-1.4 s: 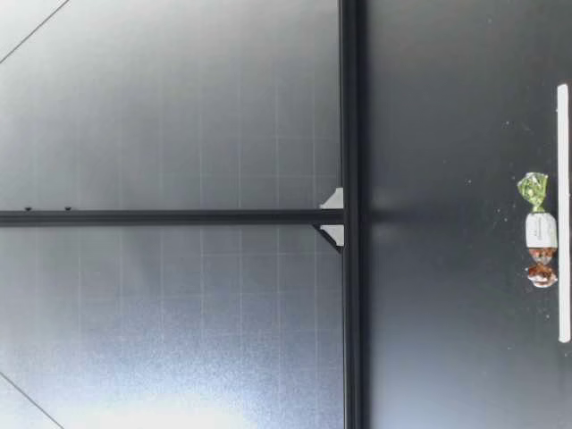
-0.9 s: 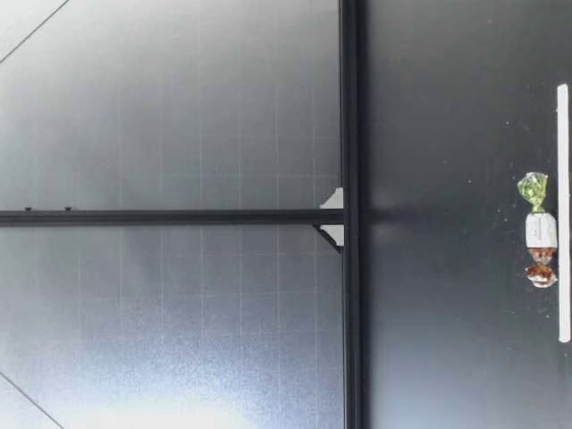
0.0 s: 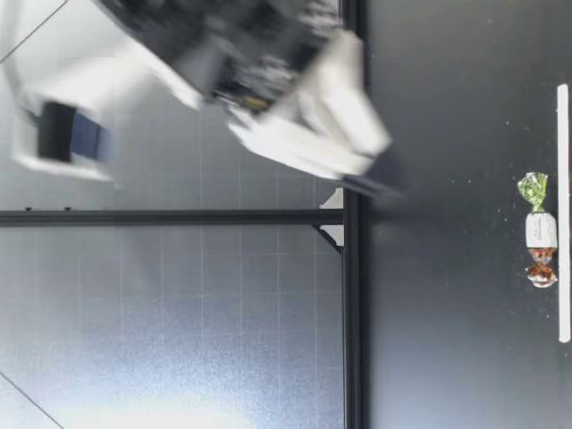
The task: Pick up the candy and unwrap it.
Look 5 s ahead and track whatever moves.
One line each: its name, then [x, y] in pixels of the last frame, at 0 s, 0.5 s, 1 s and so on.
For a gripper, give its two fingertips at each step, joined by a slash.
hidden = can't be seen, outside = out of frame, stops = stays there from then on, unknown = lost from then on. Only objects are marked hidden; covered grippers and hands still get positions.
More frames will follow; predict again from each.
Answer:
candy in green, white and brown wrapper: [540, 231] [540, 231] [540, 231] [491, 232] [370, 235] [249, 239] [218, 240] [211, 241] [203, 235] [197, 231] [195, 228]
robot's left gripper: outside outside outside outside outside [202, 402]/outside [203, 313]/[220, 334] [212, 297]/[223, 308] [225, 297]/[226, 298] [210, 299]/[210, 299] [209, 288]/[209, 288]
robot's right gripper: [394, 175]/[363, 177] [492, 182]/[448, 181] [532, 183]/[483, 180] [527, 180]/[506, 179] [456, 194]/[455, 194] [250, 180]/[250, 180] [212, 184]/[212, 184] [211, 184]/[211, 184] [218, 177]/[218, 177] [180, 155]/[180, 155] [203, 174]/[203, 174]

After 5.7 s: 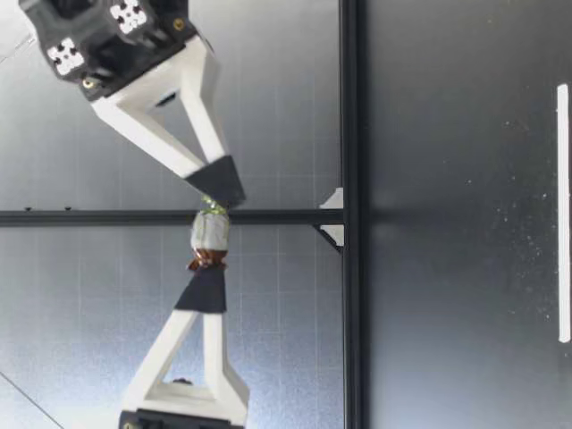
candy in green, white and brown wrapper: [209, 231] [207, 230] [204, 229] [207, 232] [208, 236] [207, 237] [212, 237] [229, 238] [236, 237] [239, 235] [224, 230]
robot's left gripper: [220, 283]/[220, 283] [210, 313]/[210, 313] [215, 286]/[215, 286] [222, 291]/[222, 291] [212, 305]/[212, 305] [214, 304]/[214, 304] [213, 303]/[213, 303] [230, 300]/[230, 300] [229, 305]/[229, 307] [239, 286]/[233, 291] [257, 247]/[255, 244]
robot's right gripper: [213, 186]/[213, 186] [205, 164]/[205, 164] [205, 169]/[205, 169] [214, 172]/[220, 171] [143, 186]/[162, 185] [138, 231]/[167, 220] [164, 235]/[189, 224] [178, 229]/[182, 227] [190, 224]/[192, 223] [190, 224]/[192, 223] [185, 224]/[187, 223]

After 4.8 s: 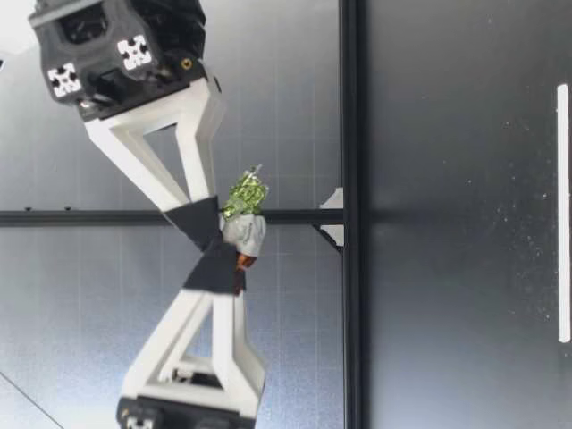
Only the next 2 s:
candy in green, white and brown wrapper: [240, 233] [198, 226] [221, 211] [226, 209] [231, 206]
robot's left gripper: [240, 262]/[234, 262] [281, 247]/[282, 239] [259, 248]/[260, 249] [254, 236]/[252, 230] [317, 247]/[323, 234]
robot's right gripper: [189, 225]/[191, 224] [147, 217]/[150, 216] [172, 204]/[174, 204] [168, 206]/[171, 205] [181, 201]/[183, 200]

